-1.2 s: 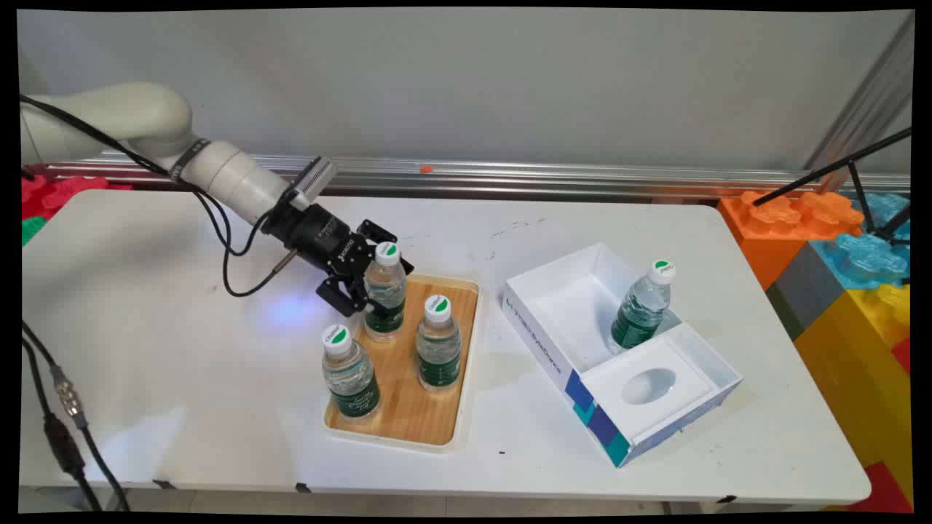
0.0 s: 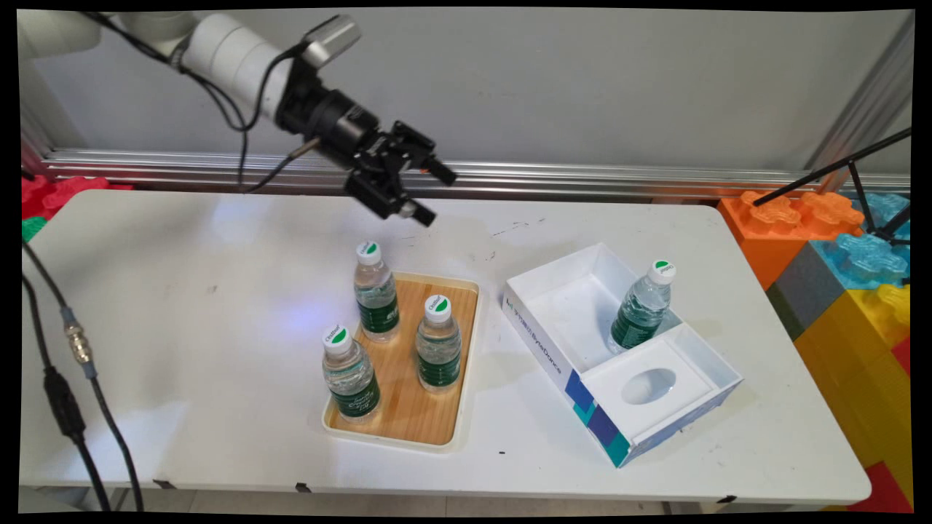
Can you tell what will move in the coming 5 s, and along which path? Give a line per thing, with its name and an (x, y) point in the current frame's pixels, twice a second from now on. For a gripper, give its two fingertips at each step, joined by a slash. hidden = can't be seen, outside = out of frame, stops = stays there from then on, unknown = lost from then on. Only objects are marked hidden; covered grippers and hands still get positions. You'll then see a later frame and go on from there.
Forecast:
clear water bottle with green label: (641, 309) (641, 309) (641, 309) (641, 309) (641, 309) (641, 309) (644, 309) (650, 306) (651, 297) (654, 275) (627, 241)
black robot gripper: (431, 220)/(453, 179) (514, 223)/(525, 180) (585, 244)/(586, 198) (617, 293)/(613, 245) (637, 319)/(630, 271) (657, 333)/(648, 285) (671, 336)/(659, 292) (668, 330)/(658, 297) (667, 322)/(658, 289) (674, 300)/(664, 267) (648, 265)/(640, 231)

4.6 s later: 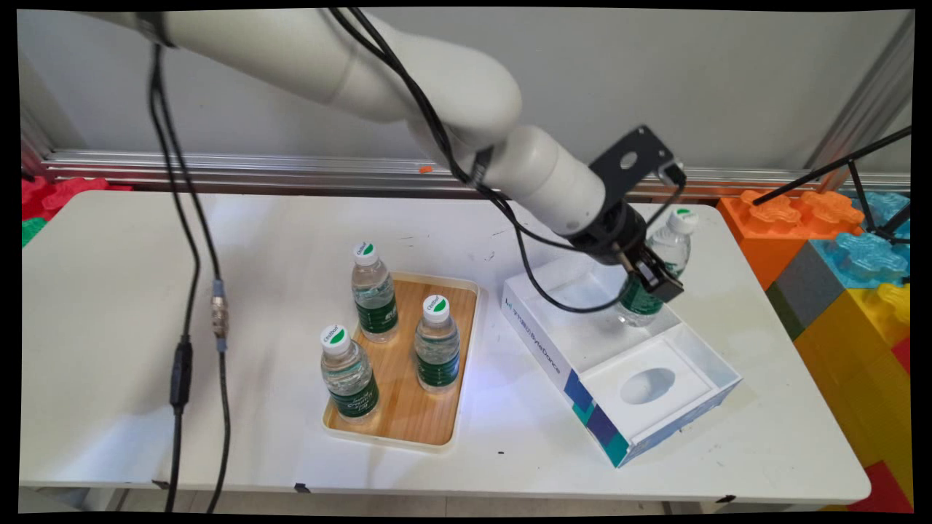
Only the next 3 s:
clear water bottle with green label: (655, 269) (620, 234) (569, 183) (505, 180) (455, 194) (449, 222) (449, 250)
black robot gripper: (676, 294)/(666, 262) (642, 257)/(634, 224) (585, 208)/(585, 174) (516, 201)/(523, 169) (463, 214)/(474, 182) (454, 240)/(466, 208) (453, 268)/(465, 236)

